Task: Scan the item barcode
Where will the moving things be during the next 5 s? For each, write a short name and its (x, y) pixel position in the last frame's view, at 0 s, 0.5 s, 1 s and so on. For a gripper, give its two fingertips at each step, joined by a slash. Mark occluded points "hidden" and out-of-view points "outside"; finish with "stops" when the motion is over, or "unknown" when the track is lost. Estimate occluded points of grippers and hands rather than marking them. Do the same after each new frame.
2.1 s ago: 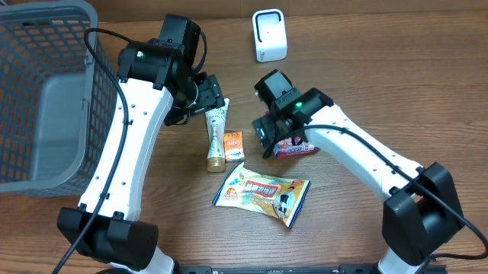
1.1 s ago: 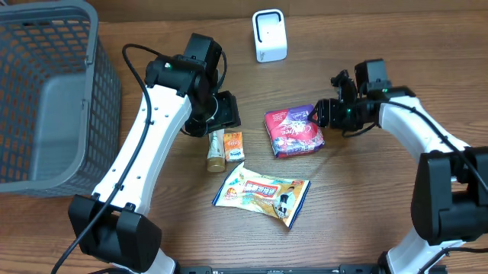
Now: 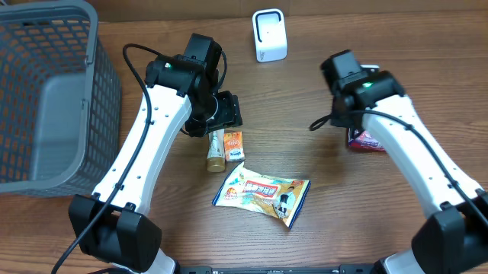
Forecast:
purple and pink liner pack: (374, 127) (374, 127) (374, 127) (374, 127) (310, 97) (281, 126) (307, 132) stops
robot's left gripper: (212, 130)/(238, 123) (210, 131)/(239, 124) (210, 131)/(239, 124) (210, 132)/(239, 125) (210, 132)/(239, 125) (210, 132)/(239, 125) (210, 132)/(239, 125) (210, 131)/(239, 125) (204, 129)/(227, 121) (187, 132)/(217, 119) (192, 132)/(223, 121)
robot's right gripper: (359, 117)/(359, 117) (338, 110)/(365, 112) (345, 123)/(366, 122) (355, 124)/(355, 124) (307, 92)/(307, 92) (287, 118)/(287, 118) (342, 110)/(359, 118) (308, 116)/(331, 115) (277, 126)/(300, 119) (283, 137)/(305, 130) (325, 103)/(362, 109)

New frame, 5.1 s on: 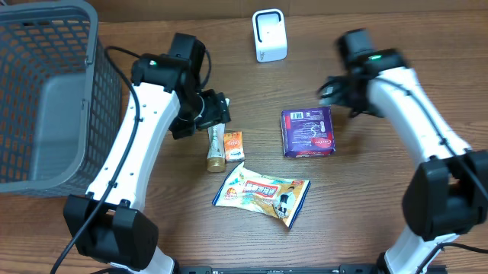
purple and pink liner pack: (307, 132) (307, 132) (307, 132) (317, 133) (347, 136) (363, 148) (335, 151) (297, 153) (307, 148) (311, 146) (311, 146)
robot's left gripper: (195, 133)/(226, 122) (210, 130)/(245, 122) (210, 130)/(245, 122) (210, 131)/(245, 123) (210, 130)/(245, 122) (210, 129)/(245, 121) (209, 131)/(244, 123) (208, 131)/(244, 123) (208, 131)/(244, 124) (197, 126)/(228, 114) (174, 128)/(206, 111)
robot's right gripper: (334, 101)/(371, 109) (338, 109)/(365, 121) (327, 120)/(345, 130) (320, 134)/(321, 134) (362, 117)/(363, 117) (378, 139)/(378, 139) (348, 144)/(348, 144) (304, 146)/(310, 146) (311, 124)/(351, 126) (288, 130)/(323, 123) (285, 151)/(307, 145)

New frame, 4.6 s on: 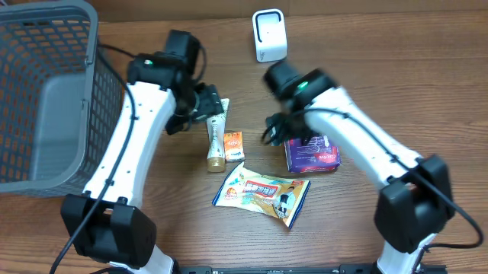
purple and pink liner pack: (311, 146) (311, 146) (314, 142) (305, 144) (295, 146) (287, 147) (287, 147) (285, 137) (281, 87) (278, 37) (283, 14)
robot's left gripper: (185, 127)/(216, 112) (173, 128)/(206, 111) (172, 130)/(206, 112) (171, 131)/(206, 113) (171, 131)/(206, 113) (171, 132)/(206, 114) (171, 131)/(206, 113) (171, 131)/(206, 113) (172, 127)/(207, 109) stops
robot's right gripper: (280, 139)/(315, 130) (289, 151)/(308, 146) (303, 148)/(304, 148) (285, 123)/(285, 123) (280, 130)/(281, 131) (324, 126)/(343, 135) (301, 134)/(318, 134) (298, 138)/(298, 138) (292, 78)/(292, 78) (294, 9)/(294, 9) (291, 26)/(291, 26)

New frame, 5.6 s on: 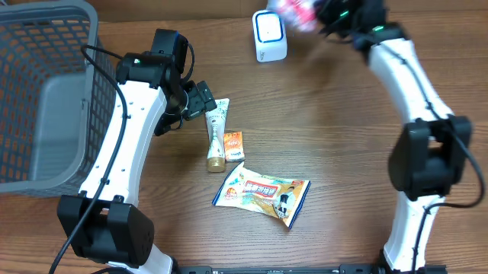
purple and pink liner pack: (296, 8) (441, 34) hidden hidden hidden hidden hidden hidden hidden hidden hidden
robot's right gripper: (324, 4)/(324, 4) (485, 66)/(485, 66) outside outside (408, 87)/(433, 118) (331, 119)/(364, 127) (323, 121)/(356, 128) (321, 102)/(352, 106) (307, 108)/(339, 114) (265, 155)/(295, 158) (264, 166)/(299, 165)

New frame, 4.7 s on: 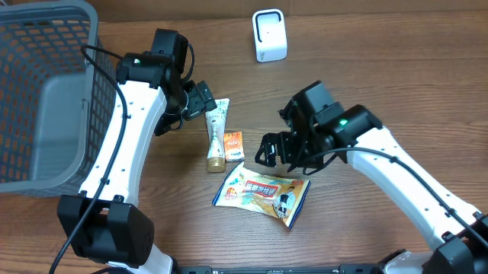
yellow snack bag: (262, 194) (262, 194) (262, 195) (263, 198) (263, 199) (263, 199) (262, 199) (262, 199) (289, 177) (313, 156) (310, 156)
robot's right gripper: (257, 161)/(290, 162) (267, 166)/(302, 166) (269, 183)/(301, 184) (269, 187)/(300, 191) (271, 190)/(296, 194) (290, 180)/(290, 180) (275, 182)/(297, 176) (262, 215)/(283, 193) (298, 184)/(298, 184) (297, 145)/(315, 142) (311, 133)/(311, 133)

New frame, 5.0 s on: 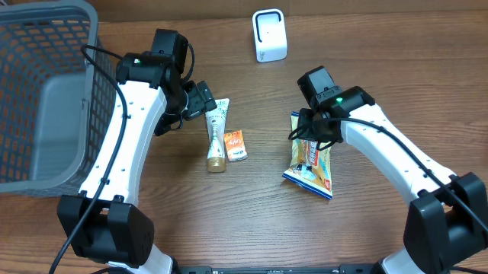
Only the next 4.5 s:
yellow snack bag: (310, 156) (324, 156) (324, 156) (323, 158) (325, 167) (325, 169) (326, 173) (323, 169) (306, 148) (306, 148)
robot's right gripper: (311, 133)/(311, 133) (301, 165)/(301, 165) (316, 132)/(316, 132) (319, 159)/(319, 159) (328, 160)/(329, 160) (327, 188)/(327, 188) (326, 176)/(326, 176) (322, 171)/(323, 171) (303, 149)/(303, 149) (296, 158)/(296, 158)

